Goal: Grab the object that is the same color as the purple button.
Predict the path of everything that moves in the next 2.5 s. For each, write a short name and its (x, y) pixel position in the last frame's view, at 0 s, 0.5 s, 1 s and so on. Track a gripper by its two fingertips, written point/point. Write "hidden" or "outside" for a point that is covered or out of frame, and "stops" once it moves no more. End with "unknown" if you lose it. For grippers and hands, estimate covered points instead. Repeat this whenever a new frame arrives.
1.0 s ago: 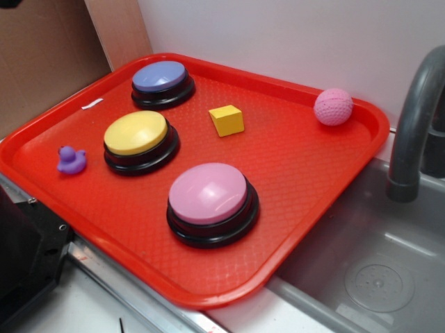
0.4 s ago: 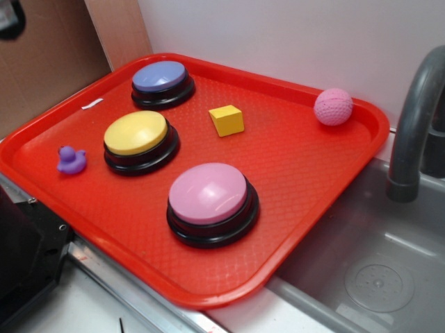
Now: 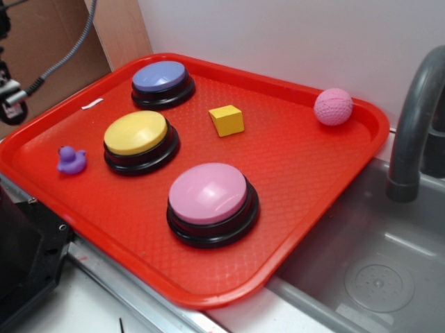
robot's right gripper: outside/(19, 120) (38, 124)/(65, 142) (51, 139)/(77, 157) (58, 151)/(80, 171) (61, 160)/(83, 180) (66, 165)/(82, 178)

